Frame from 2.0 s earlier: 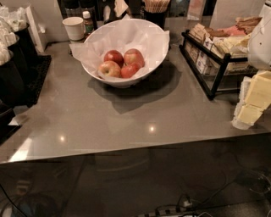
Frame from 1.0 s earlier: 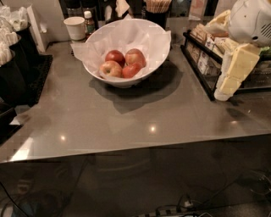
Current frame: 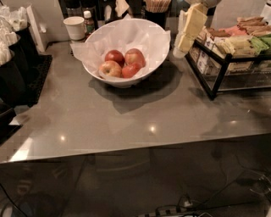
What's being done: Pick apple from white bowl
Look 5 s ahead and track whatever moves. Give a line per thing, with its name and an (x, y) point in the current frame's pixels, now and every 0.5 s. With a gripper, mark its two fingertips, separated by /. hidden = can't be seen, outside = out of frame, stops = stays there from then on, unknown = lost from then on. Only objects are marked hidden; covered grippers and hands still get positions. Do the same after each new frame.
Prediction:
yellowish apple: (110, 70) (110, 70) (110, 70) (110, 70) (110, 70) (110, 70) (110, 70) (109, 70) (108, 69) (106, 68) (105, 67)
bright red apple: (131, 72) (131, 72) (131, 72) (131, 72) (131, 72) (131, 72) (130, 72) (129, 72) (129, 71) (128, 71) (125, 72)
robot gripper with cream fingers: (178, 55)/(158, 0) (167, 55)/(146, 3) (155, 48)/(140, 0) (153, 52)/(139, 6) (151, 57)/(138, 13) (148, 59)/(137, 19) (141, 55)/(137, 27) (142, 62)/(134, 30) (142, 66)/(133, 32) (142, 67)/(132, 33) (139, 69)/(128, 36)

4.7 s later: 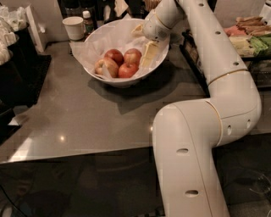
large red-yellow apple: (133, 58) (132, 59) (132, 59) (132, 59) (131, 57) (132, 57) (134, 54) (138, 49) (140, 43) (141, 41) (147, 40)
dark red apple: (114, 58) (114, 57) (114, 56) (114, 56) (113, 55) (113, 54) (117, 53) (123, 55) (129, 60) stops
yellowish apple: (106, 68) (104, 67) (104, 66) (104, 66) (105, 66) (105, 66) (108, 63) (112, 63) (113, 69) stops
bright red apple: (128, 71) (123, 72) (121, 72) (120, 72) (122, 72) (122, 72) (126, 70) (130, 69) (133, 71) stops
robot gripper with cream fingers: (142, 67)/(132, 33) (137, 70)/(127, 38) (134, 71)/(124, 39) (133, 71)/(123, 41) (133, 69)/(125, 49) (133, 68)/(127, 49) (135, 65)/(131, 45) (138, 61)/(135, 39) (139, 56)/(135, 32) (141, 53)/(135, 29) (146, 51)/(142, 26)

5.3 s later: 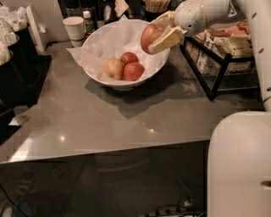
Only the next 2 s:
large red-yellow apple: (152, 39) (155, 45) (152, 50) (152, 50) (160, 52)
robot gripper with cream fingers: (151, 50)/(147, 25) (153, 56)/(151, 31) (150, 61)/(148, 36) (150, 61)/(149, 36) (157, 64)/(156, 37)

